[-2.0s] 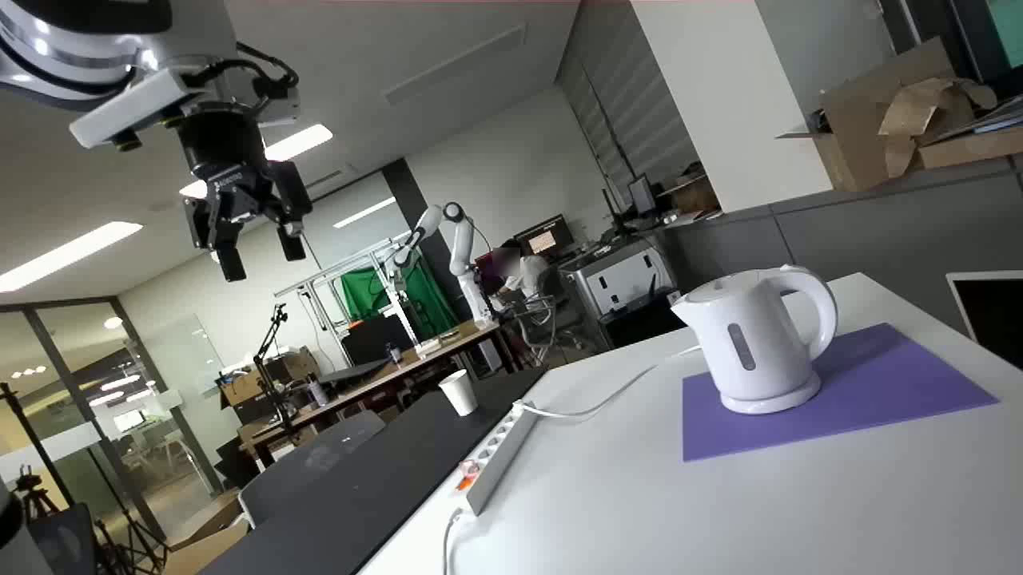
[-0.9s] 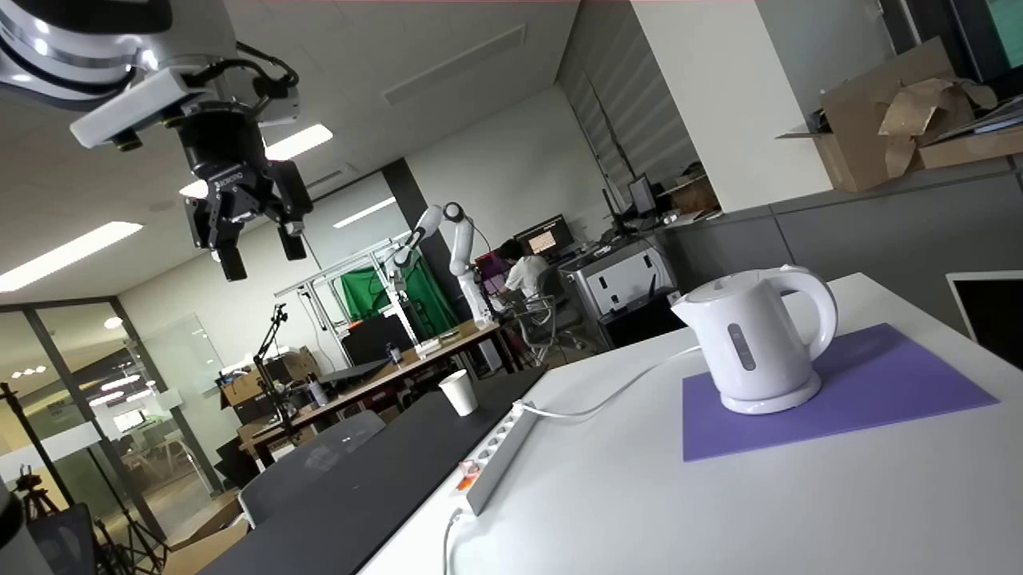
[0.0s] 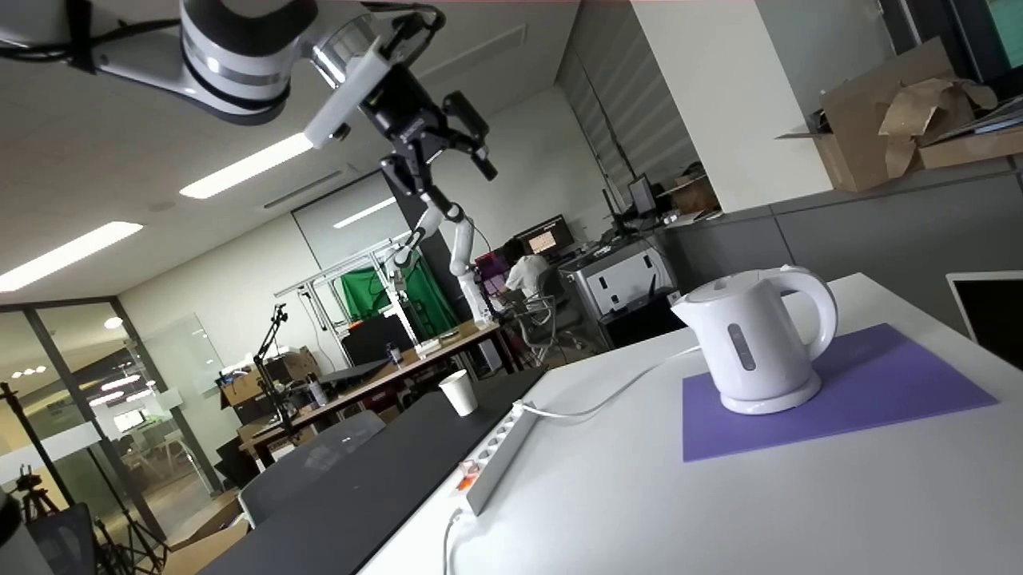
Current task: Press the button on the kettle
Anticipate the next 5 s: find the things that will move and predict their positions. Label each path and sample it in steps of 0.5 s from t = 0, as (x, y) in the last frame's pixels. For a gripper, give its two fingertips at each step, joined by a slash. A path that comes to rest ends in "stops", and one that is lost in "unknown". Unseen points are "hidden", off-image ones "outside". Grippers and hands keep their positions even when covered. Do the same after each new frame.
gripper: (491, 176)/(449, 208) (605, 127)/(585, 145) (652, 101)/(649, 103) (650, 102)/(647, 104) (650, 102)/(647, 104) (659, 109)/(658, 110) (713, 129)/(712, 129) (736, 146)/(735, 146) (736, 145)/(735, 145) (739, 151)/(738, 152) (770, 176)/(770, 176)

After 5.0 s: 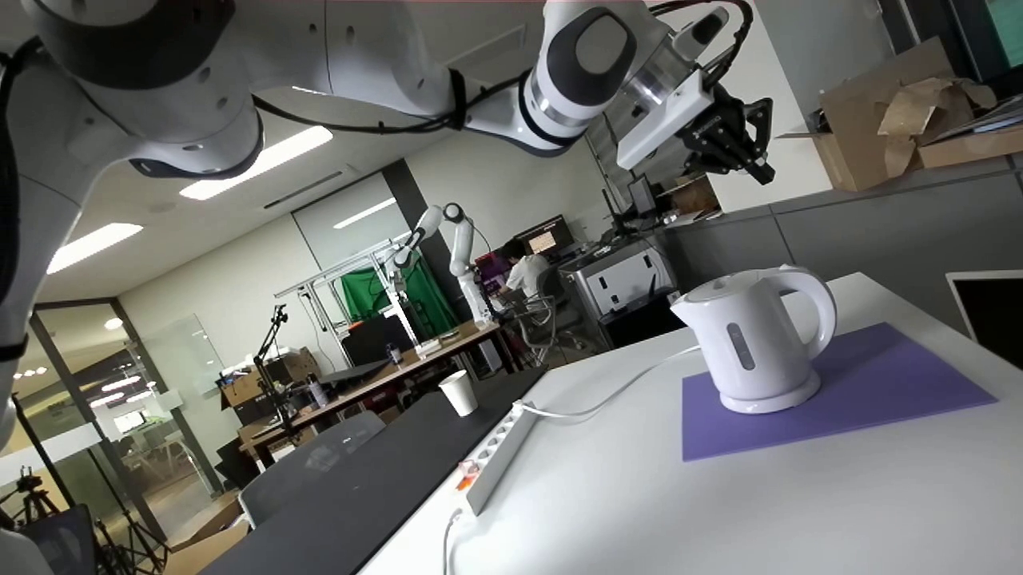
gripper: (770, 176)/(770, 176) (802, 200)/(802, 200) (817, 234)/(816, 234) (818, 239)/(817, 239) (819, 239)/(818, 239) (818, 245)/(817, 245) (811, 242)/(810, 242) (799, 255)/(798, 255) (797, 260)/(797, 260) stops

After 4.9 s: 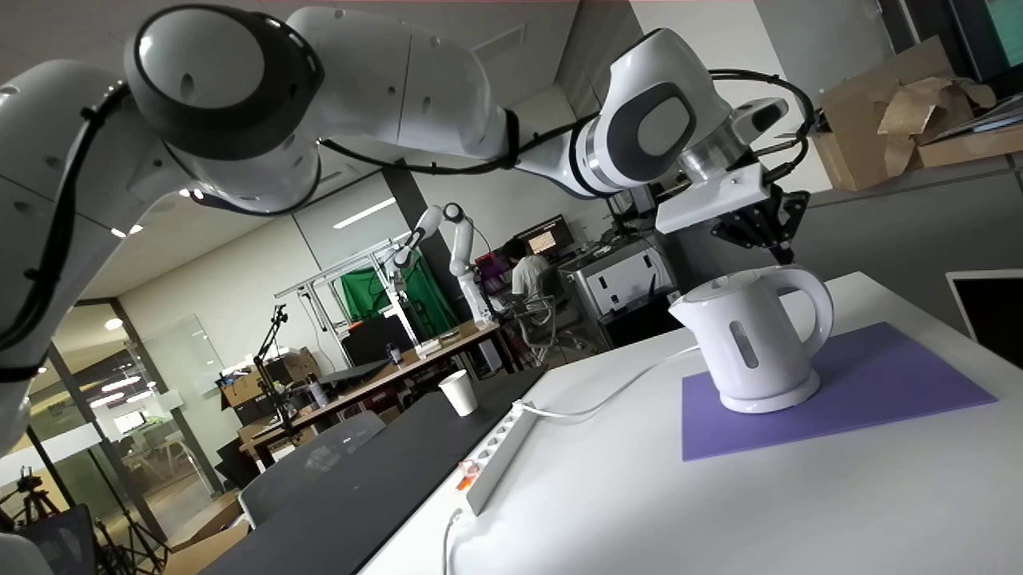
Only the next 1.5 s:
gripper: (790, 259)/(789, 259) (784, 215)/(783, 216) (781, 194)/(751, 210) (779, 166)/(722, 201)

